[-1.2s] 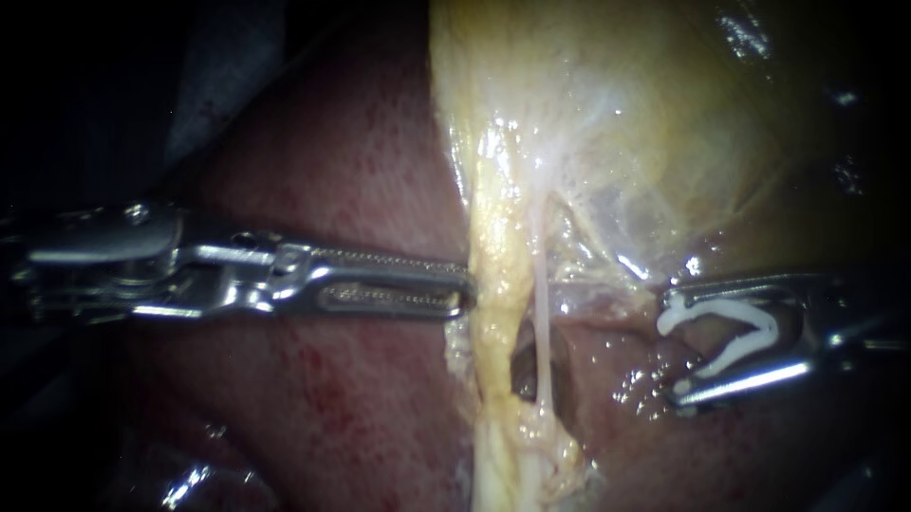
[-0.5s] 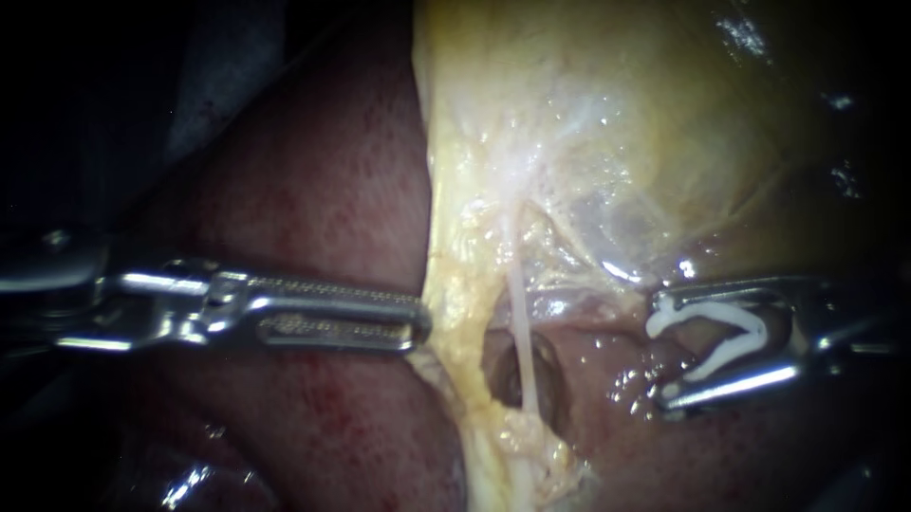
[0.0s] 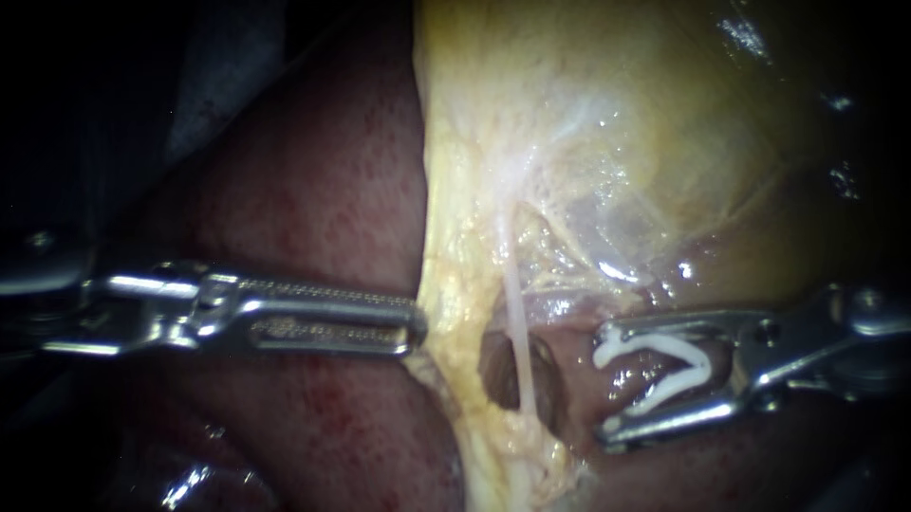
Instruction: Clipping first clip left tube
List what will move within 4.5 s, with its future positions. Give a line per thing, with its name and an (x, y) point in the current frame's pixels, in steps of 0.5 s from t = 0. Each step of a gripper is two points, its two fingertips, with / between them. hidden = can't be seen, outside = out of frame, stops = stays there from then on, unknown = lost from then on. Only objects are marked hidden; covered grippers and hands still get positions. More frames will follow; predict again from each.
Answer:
white surgical clip: (655, 378) (581, 395) (542, 405) (510, 413) (482, 422) (459, 429) (449, 435) (447, 433) (446, 428) (446, 424)
right gripper: (598, 331)/(599, 445) (534, 351)/(524, 454) (499, 364)/(484, 465) (470, 373)/(453, 473) (442, 385)/(426, 480) (416, 398)/(406, 486) (406, 410)/(399, 494) (403, 415)/(399, 481) (402, 418)/(399, 462) (400, 421)/(399, 442)

